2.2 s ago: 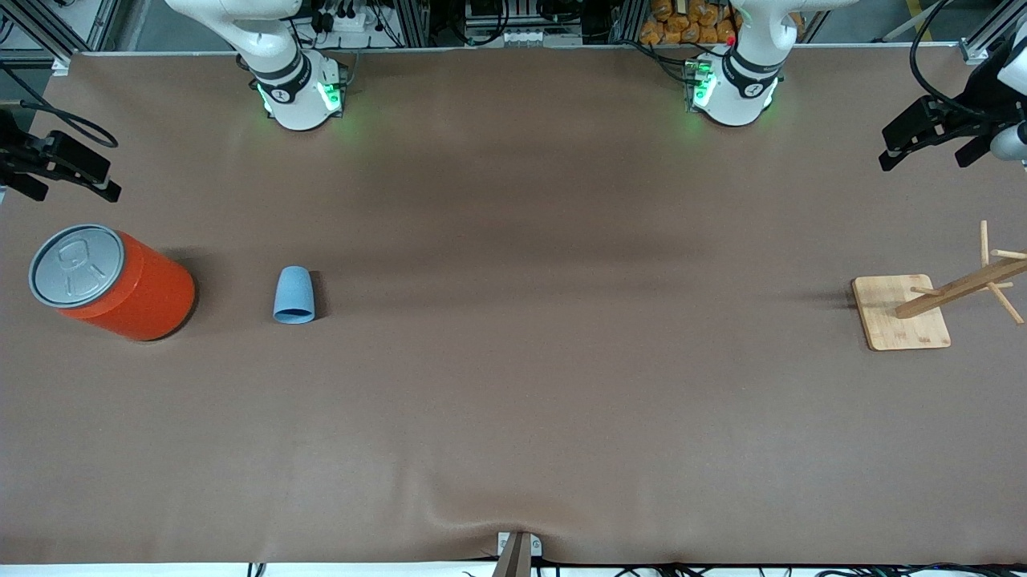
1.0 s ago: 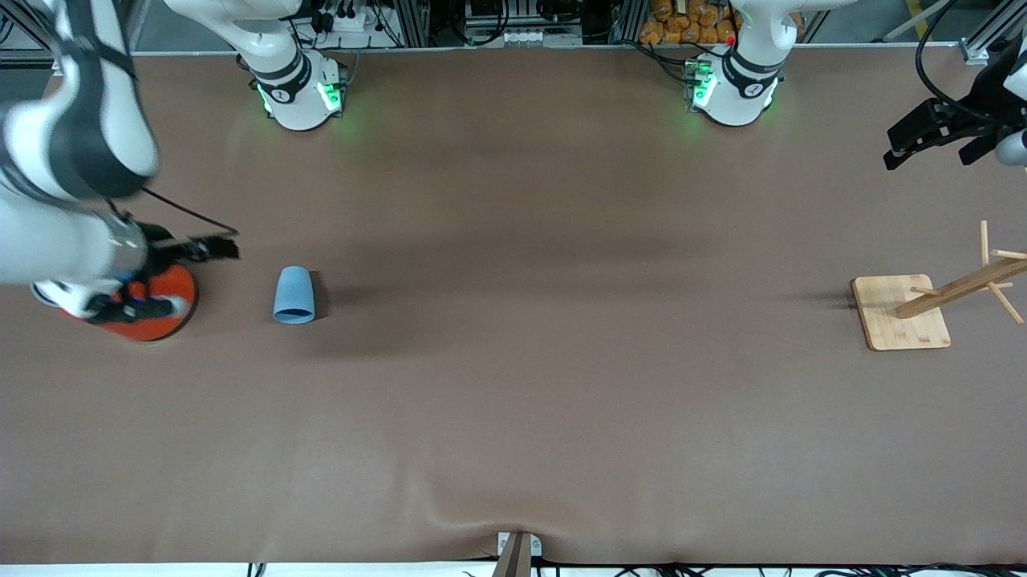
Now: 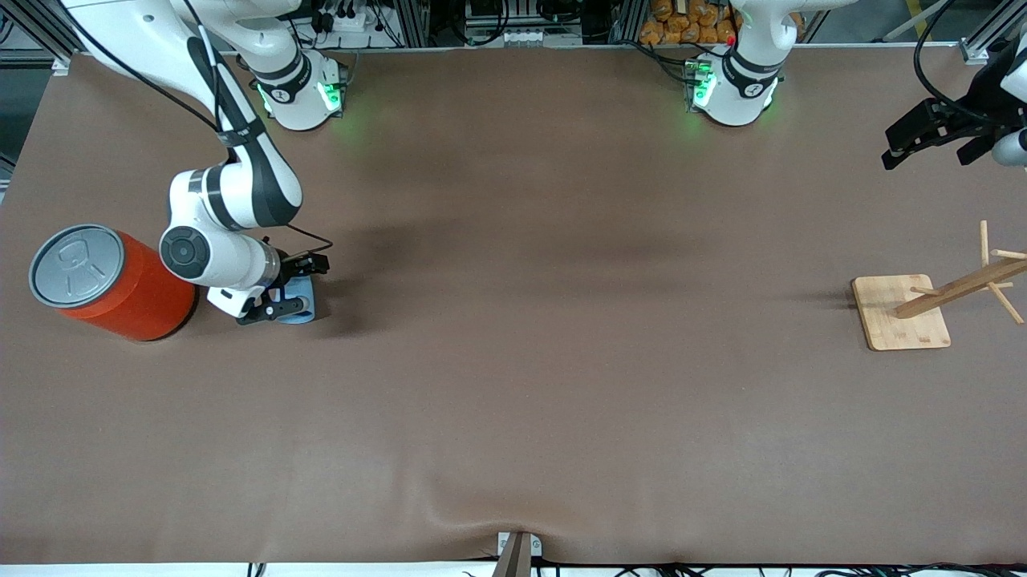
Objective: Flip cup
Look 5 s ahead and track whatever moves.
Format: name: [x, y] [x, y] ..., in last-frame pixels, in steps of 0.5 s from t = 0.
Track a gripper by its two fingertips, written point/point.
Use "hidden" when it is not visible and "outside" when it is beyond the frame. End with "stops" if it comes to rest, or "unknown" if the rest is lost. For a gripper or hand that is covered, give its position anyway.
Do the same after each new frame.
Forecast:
blue cup: [294, 295] [298, 298] [303, 298] [451, 292] [536, 286] [549, 280] stops
robot's left gripper: [888, 165]/[956, 160] [887, 165]/[956, 160] [886, 166]/[955, 161] [885, 166]/[954, 161] [882, 171]/[950, 166] [875, 177]/[942, 172] [867, 181]/[932, 177] [825, 203]/[880, 201] [753, 234]/[794, 233] [665, 264]/[702, 265] [625, 271]/[658, 278]
robot's right gripper: [279, 280]/[320, 270] [278, 293]/[317, 283] [288, 293]/[319, 285] [426, 297]/[455, 274] [528, 288]/[537, 257] [540, 296]/[543, 267] [542, 296]/[546, 262] [543, 297]/[548, 262] [525, 281]/[537, 241] [373, 331]/[411, 290] [202, 321]/[263, 289]

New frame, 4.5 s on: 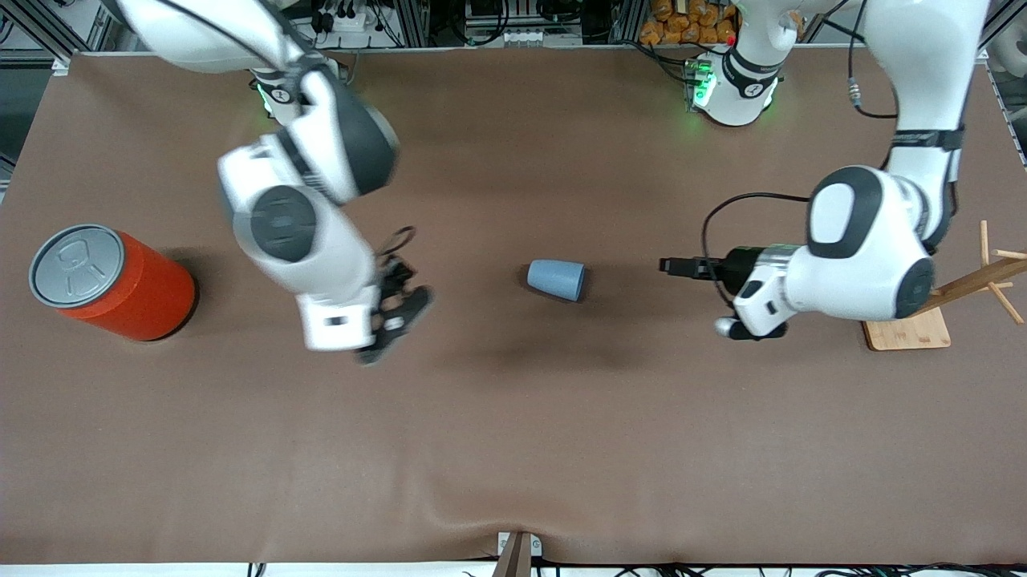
blue cup: [555, 280] [555, 280] [555, 280] [555, 280] [555, 280] [555, 280] [555, 280] [557, 280] [597, 304] [718, 319] [785, 330]
robot's left gripper: [660, 264]/[697, 266] [622, 272]/[656, 279] [595, 274]/[626, 289] [580, 275]/[601, 293] [570, 279]/[588, 294] [561, 277]/[575, 289] [561, 277]/[570, 284] [562, 281]/[563, 282] [600, 304]/[601, 305] [743, 313]/[745, 314] [781, 329]/[784, 330]
robot's right gripper: [360, 334]/[400, 293] [193, 318]/[255, 288] [90, 228]/[159, 225] [87, 211]/[156, 211] [103, 212]/[166, 213] [86, 204]/[147, 206] [85, 205]/[146, 207] stops

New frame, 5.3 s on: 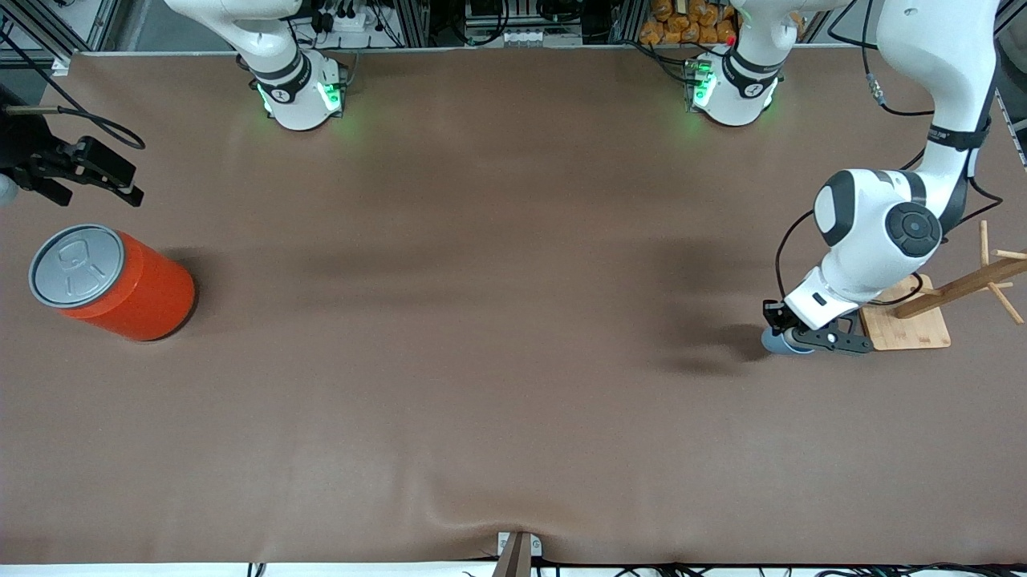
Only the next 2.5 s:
robot's left gripper: [775, 333]/[778, 334] [762, 333]/[777, 335] [794, 327]/[846, 335] [849, 270]/[913, 275] [864, 216]/[932, 214] [857, 188]/[923, 183]

